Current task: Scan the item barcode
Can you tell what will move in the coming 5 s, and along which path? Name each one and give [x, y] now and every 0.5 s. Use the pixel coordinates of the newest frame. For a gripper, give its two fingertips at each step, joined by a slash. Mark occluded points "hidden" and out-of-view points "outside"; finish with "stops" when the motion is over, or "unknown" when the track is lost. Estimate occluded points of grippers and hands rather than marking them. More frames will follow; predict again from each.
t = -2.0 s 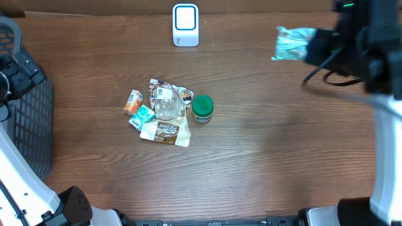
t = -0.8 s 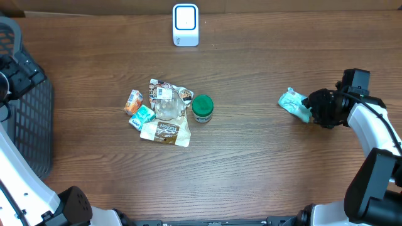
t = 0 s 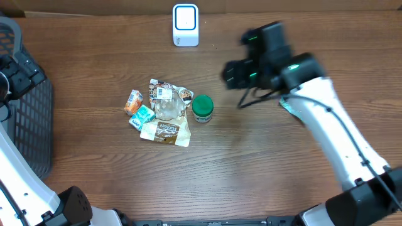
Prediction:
jar with green lid: [203, 109] [203, 109] [203, 109] [203, 109] [204, 109] [208, 109] [211, 108] [211, 108] [211, 108] [211, 107] [203, 91]
robot's right gripper: [223, 77]/[248, 73] [199, 105]/[221, 92] [193, 111]/[215, 98] [192, 112]/[213, 100] [196, 109]/[209, 101] [205, 111]/[217, 99] [207, 111]/[218, 97] [204, 103]/[226, 88] [201, 113]/[223, 96] [206, 109]/[219, 100] [197, 95]/[209, 90]

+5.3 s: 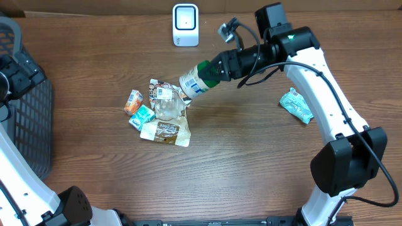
jar with green lid: [199, 80] [195, 77] [191, 82] [186, 91] hidden [195, 6] [191, 6] [180, 10] [178, 46] [215, 81] [269, 102]
robot's right gripper: [202, 75]/[207, 73] [200, 72]/[203, 70] [189, 87]/[197, 83] [184, 55]/[200, 45] [183, 9]/outside [191, 18]/[199, 4] [189, 16]/[197, 2] [174, 21]/[183, 8] [165, 41]/[179, 28] [215, 92]/[232, 87] [265, 95]/[281, 99]

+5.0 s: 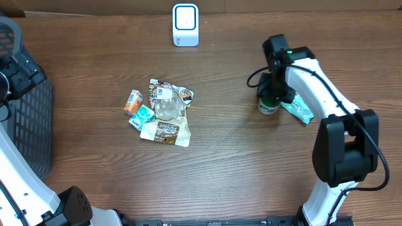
beige and brown snack pouch: [168, 114] [168, 114] [168, 114] [168, 114] [169, 114] [173, 119] [184, 119] [212, 106] [218, 109] [205, 129] [195, 144]
robot's right gripper: [265, 95]/[281, 99] [267, 98]/[291, 105] [246, 69]/[275, 78] [208, 82]/[233, 87] [182, 117]/[198, 121] [177, 126]/[183, 128] [198, 127]/[199, 127] [230, 109]/[230, 109] [231, 105]/[231, 105] [198, 134]/[204, 125] [192, 135]/[211, 122]

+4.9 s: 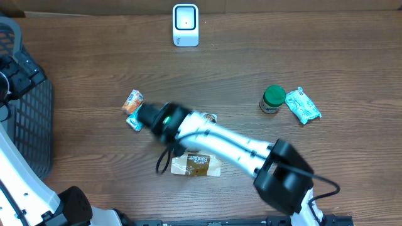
beige and brown snack pouch: [195, 144] [195, 144] [195, 143] [193, 142] [189, 134] [188, 125] stops
robot's left gripper: [2, 100]/[39, 74] [2, 100]/[39, 74] [2, 100]/[39, 74] [2, 100]/[39, 74] [2, 100]/[39, 74] [2, 100]/[39, 74] [2, 100]/[39, 74] [0, 98]/[37, 71] [40, 74]/[48, 67] [138, 88]/[138, 88] [178, 115]/[178, 115]
robot's right gripper: [184, 144]/[201, 127] [211, 120]/[231, 118] [207, 143]/[222, 140] [199, 134]/[209, 135] [199, 125]/[202, 125] [197, 115]/[201, 115] [202, 122]/[203, 123] stops

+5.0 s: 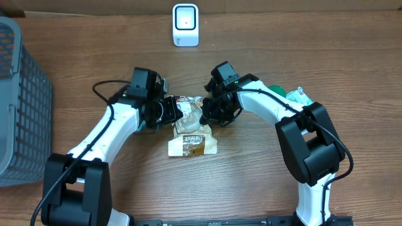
beige and brown snack pouch: [190, 126] [190, 126] [188, 124] [190, 122] [194, 122] [196, 121] [198, 121] [200, 115] [201, 108] [203, 101] [207, 63]
robot's left gripper: [178, 116]/[178, 116] [173, 117]/[173, 117] [181, 110]/[181, 110] [181, 116]/[181, 116] [181, 116]/[181, 116] [181, 116]/[181, 116] [174, 117]/[174, 117] [131, 100]/[133, 100] [81, 111]/[113, 100] stops
robot's right gripper: [203, 122]/[203, 122] [200, 122]/[206, 123] [199, 122]/[205, 122] [206, 116]/[218, 119] [204, 124]/[216, 127] [194, 125]/[201, 127] [200, 125]/[200, 125] [199, 121]/[199, 121] [201, 119]/[202, 119] [205, 107]/[205, 107] [216, 14]/[216, 14]

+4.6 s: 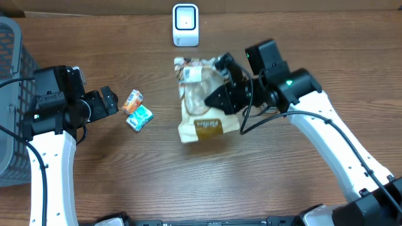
beige and brown snack pouch: [203, 99] [208, 53] [212, 8] [205, 16] [205, 11] [205, 10] [208, 15] [248, 32] [313, 66] [320, 97] [319, 109]
robot's right gripper: [208, 100]/[208, 100] [214, 4]/[214, 4] [213, 0]/[213, 0] [211, 16]/[211, 16] [208, 9]/[208, 9] [209, 9]/[209, 9] [208, 15]/[208, 15] [237, 25]/[237, 25] [340, 65]/[340, 65] [322, 97]/[324, 98] [313, 95]/[328, 108]

